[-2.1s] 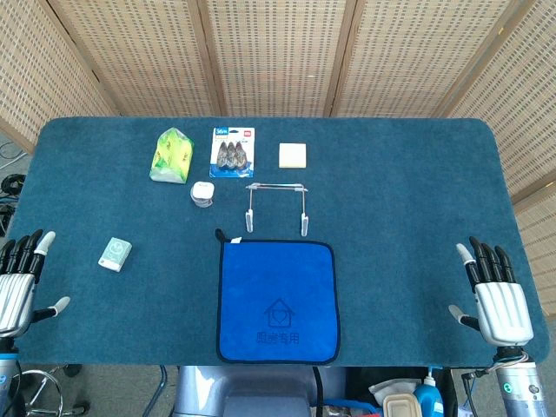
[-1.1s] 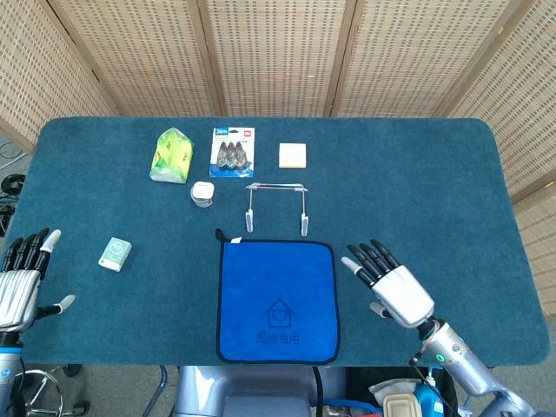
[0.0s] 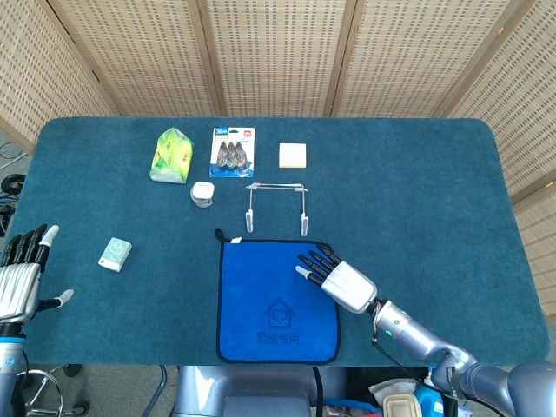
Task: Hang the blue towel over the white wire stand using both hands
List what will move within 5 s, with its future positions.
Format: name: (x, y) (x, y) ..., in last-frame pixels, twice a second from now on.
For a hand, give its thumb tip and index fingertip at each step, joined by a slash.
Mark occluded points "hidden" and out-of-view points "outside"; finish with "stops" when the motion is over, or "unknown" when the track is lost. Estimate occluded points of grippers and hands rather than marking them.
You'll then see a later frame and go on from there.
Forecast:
left robot hand: (72, 291)/(57, 226) (70, 290)/(55, 225) (70, 289)/(54, 225) (69, 289)/(53, 224) (79, 292)/(68, 228) (117, 290)/(126, 237) (179, 295)/(198, 277) (221, 299)/(238, 286) (225, 297)/(240, 288) (229, 295)/(242, 287) (238, 293)/(247, 288)
right robot hand: (328, 300)/(296, 268) (329, 300)/(298, 268) (321, 297)/(295, 270) (308, 293)/(288, 274) (301, 288)/(290, 281) stops

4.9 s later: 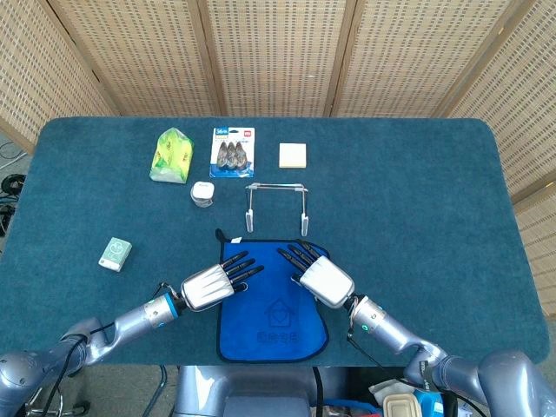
blue towel: (273, 301) (274, 301) (274, 301) (266, 295) (266, 273) (273, 241) (266, 208) (268, 199) (267, 202) (267, 202) (270, 196)
left robot hand: (237, 293)/(246, 288) (243, 294)/(250, 290) (242, 292)/(248, 289) (235, 280)/(243, 275) (227, 265)/(238, 255) (244, 237)/(256, 226) (239, 197)/(251, 180) (237, 185)/(248, 169) (235, 185)/(245, 169) (229, 186)/(238, 171) (220, 185)/(228, 169)
right robot hand: (299, 286)/(293, 280) (297, 286)/(291, 280) (296, 286)/(289, 280) (295, 282)/(286, 275) (300, 263)/(282, 248) (302, 228)/(284, 209) (301, 196)/(287, 175) (303, 186)/(292, 168) (304, 192)/(294, 175) (305, 195)/(295, 177) (318, 189)/(310, 172)

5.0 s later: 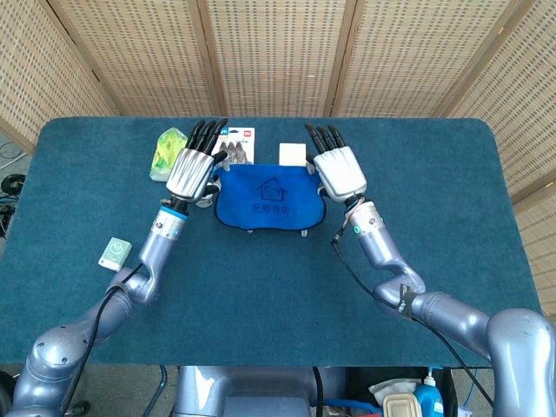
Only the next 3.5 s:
blue towel: (270, 196) (271, 203) (271, 207) (269, 208) (265, 206) stops
left robot hand: (220, 185)/(228, 169) (220, 192)/(228, 176) (219, 197)/(227, 181) (217, 198)/(225, 182) (214, 198)/(223, 179) (208, 201)/(219, 152) (187, 195)/(194, 138) (139, 207)/(132, 144)
right robot hand: (318, 189)/(310, 172) (321, 197)/(313, 180) (321, 202)/(313, 185) (319, 203)/(311, 187) (316, 207)/(299, 159) (321, 208)/(304, 152) (341, 213)/(327, 156) (377, 239)/(371, 179)

